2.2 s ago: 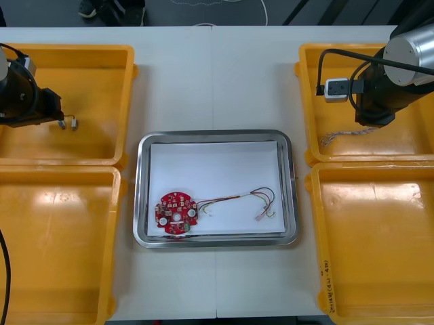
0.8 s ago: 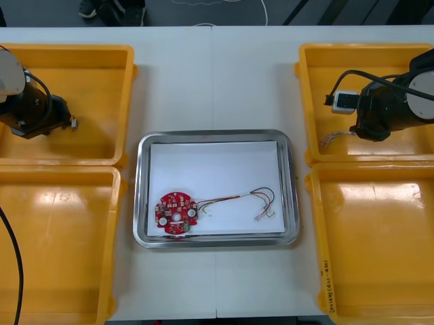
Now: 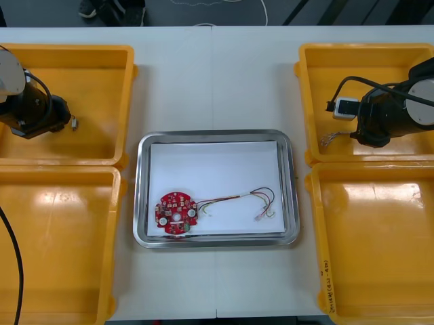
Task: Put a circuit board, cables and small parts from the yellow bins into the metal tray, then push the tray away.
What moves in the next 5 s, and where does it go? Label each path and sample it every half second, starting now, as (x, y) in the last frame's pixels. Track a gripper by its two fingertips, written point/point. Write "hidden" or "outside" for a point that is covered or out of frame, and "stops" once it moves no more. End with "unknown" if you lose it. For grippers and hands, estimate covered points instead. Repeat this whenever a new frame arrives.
small silver motor with wires: hidden hidden hidden hidden (157, 155) hidden hidden (172, 170) (171, 167) stops
grey twisted cable: (349, 135) (349, 135) (349, 135) (350, 134) (351, 135) (350, 138) (350, 130) (349, 117) (350, 112) (346, 111) (327, 115)
robot's left gripper: (65, 125)/(61, 127) (54, 110)/(50, 112) (86, 113)/(82, 115) (134, 131)/(129, 133) (164, 155)/(160, 156) (185, 158)/(181, 158) (182, 169)/(178, 170) (190, 170)/(170, 172) (183, 152)/(161, 155) (149, 109)/(126, 117) (103, 109)/(81, 119)
robot's right gripper: (348, 136)/(352, 117) (346, 140)/(349, 121) (347, 134)/(348, 128) (349, 131)/(349, 131) (352, 133)/(352, 132) (354, 135)/(354, 135) (354, 125)/(354, 125) (355, 113)/(355, 113) (353, 110)/(353, 110) stops

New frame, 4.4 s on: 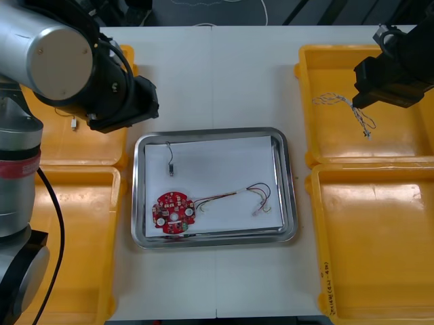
small silver motor with wires: (73, 123) (73, 123) (73, 123) (73, 123) (73, 123) (73, 123) (71, 114) (69, 103) (66, 93) (81, 92) (100, 93)
grey twisted cable: (349, 110) (331, 115) (313, 119) (290, 127) (253, 144) (241, 151) (239, 157) (237, 162) (235, 168) stops
robot's left gripper: (159, 117)/(136, 124) (111, 108)/(89, 118) (87, 102)/(67, 114) (87, 102)/(67, 110) (87, 114)/(67, 118) (90, 121)/(71, 124) (83, 123)/(79, 124) (83, 118)/(78, 119) (75, 90)/(70, 91) (76, 84)/(71, 85) (99, 87)/(94, 90)
robot's right gripper: (351, 108)/(351, 108) (352, 109)/(352, 109) (329, 107)/(330, 107) (292, 123)/(292, 123) (248, 136)/(248, 136) (242, 148)/(242, 148) (228, 154)/(228, 154) (235, 170)/(235, 170) (235, 172)/(243, 159) (234, 173)/(245, 155) (255, 152)/(266, 132)

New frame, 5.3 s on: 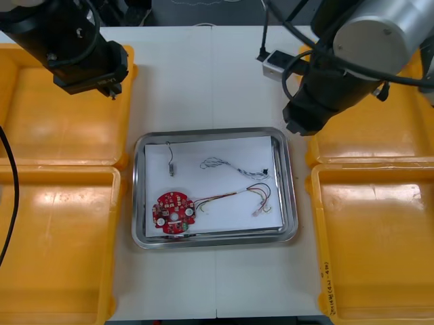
small silver motor with wires: (112, 93) (125, 116) (138, 138) (148, 155) (153, 163) (159, 168) (162, 170) stops
robot's left gripper: (120, 92)/(115, 93) (145, 122)/(139, 123) (149, 151)/(143, 151) (159, 154)/(153, 154) (161, 161)/(156, 162) (165, 169)/(160, 170) (177, 167)/(155, 169) (175, 153)/(152, 155) (156, 119)/(132, 123) (94, 114)/(69, 119) (45, 143)/(19, 145)
robot's right gripper: (288, 132)/(302, 114) (331, 135)/(352, 124) (377, 153)/(400, 148) (388, 177)/(414, 177) (384, 190)/(409, 192) (384, 194)/(409, 197) (384, 193)/(410, 197) (381, 195)/(407, 198) (379, 195)/(404, 198) (377, 196)/(401, 199) (375, 197)/(400, 199)

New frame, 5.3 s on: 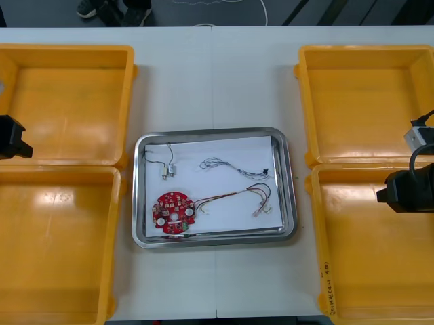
robot's left gripper: (34, 154)/(8, 155) (31, 168)/(6, 170) (33, 173)/(8, 175) stops
robot's right gripper: (374, 198)/(398, 198) (364, 200)/(387, 191) (342, 205)/(360, 185) (302, 211)/(313, 189) (283, 220)/(290, 196) (274, 234)/(277, 210) (247, 235)/(249, 210) (233, 246)/(233, 221) (224, 248)/(224, 224) stops

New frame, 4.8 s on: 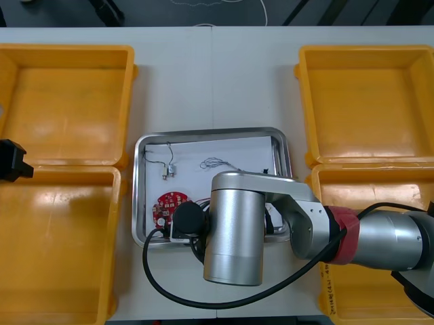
small silver motor with wires: (171, 167) (171, 165) (177, 155) (177, 155) (183, 139) (186, 133) (190, 122) (184, 110) (186, 100) (190, 85) (191, 75)
small silver motor with wires: (163, 170) (163, 169) (168, 158) (168, 158) (174, 142) (178, 135) (181, 124) (176, 112) (178, 102) (182, 88) (183, 78)
grey twisted cable: (235, 169) (235, 166) (239, 161) (239, 160) (243, 149) (247, 142) (249, 130) (243, 117) (243, 106) (247, 92) (248, 83)
metal tray lined with white paper: (214, 188) (214, 186) (216, 178) (217, 177) (220, 163) (223, 156) (225, 144) (219, 130) (221, 118) (225, 103) (225, 93)
red circuit board with wires: (186, 210) (186, 208) (189, 199) (189, 198) (191, 182) (195, 175) (199, 162) (194, 149) (197, 138) (200, 122) (201, 113)
robot's right gripper: (225, 248)/(225, 224) (225, 245)/(225, 226) (225, 236)/(225, 230) (226, 235)/(226, 229) (227, 219)/(228, 213) (232, 210)/(232, 204) (234, 198)/(234, 192) (228, 183)/(228, 177) (231, 169)/(231, 164) (234, 150)/(234, 145) (233, 140)/(233, 135)

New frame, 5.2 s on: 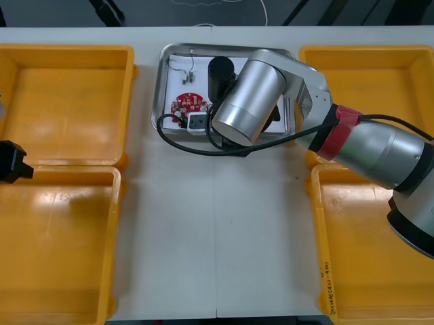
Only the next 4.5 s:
robot's right gripper: (232, 139)/(233, 134) (233, 149)/(233, 129) (229, 154)/(229, 133) (223, 164)/(223, 140) (252, 187)/(255, 161) (291, 174)/(303, 152) (335, 185)/(354, 171) (361, 189)/(385, 182) (393, 206)/(420, 204) (404, 200)/(432, 199)

